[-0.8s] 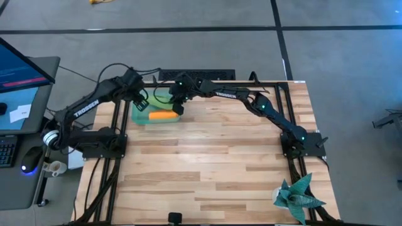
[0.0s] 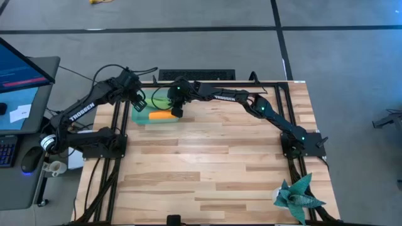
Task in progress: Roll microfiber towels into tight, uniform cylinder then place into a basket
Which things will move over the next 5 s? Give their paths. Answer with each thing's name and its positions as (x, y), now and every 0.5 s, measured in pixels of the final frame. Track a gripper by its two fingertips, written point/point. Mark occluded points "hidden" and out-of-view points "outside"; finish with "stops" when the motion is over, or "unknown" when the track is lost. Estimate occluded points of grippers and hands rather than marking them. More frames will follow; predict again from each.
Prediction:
robot's left gripper: (134, 93)/(139, 97) (136, 96)/(140, 101) (140, 102)/(144, 106) (137, 103)/(140, 108) (136, 104)/(138, 109) (149, 107)/(150, 112) (156, 117)/(157, 123) (157, 132)/(157, 133) (158, 132)/(158, 132) (157, 128)/(157, 128) (158, 129)/(158, 129)
robot's right gripper: (169, 105)/(169, 101) (171, 103)/(172, 95) (189, 115)/(188, 109) (207, 132)/(206, 129) (226, 137)/(225, 134) (246, 140)/(245, 136) (257, 132)/(257, 128) (250, 138)/(250, 135) (249, 139)/(249, 136) (252, 132)/(252, 129) (251, 133)/(252, 130)

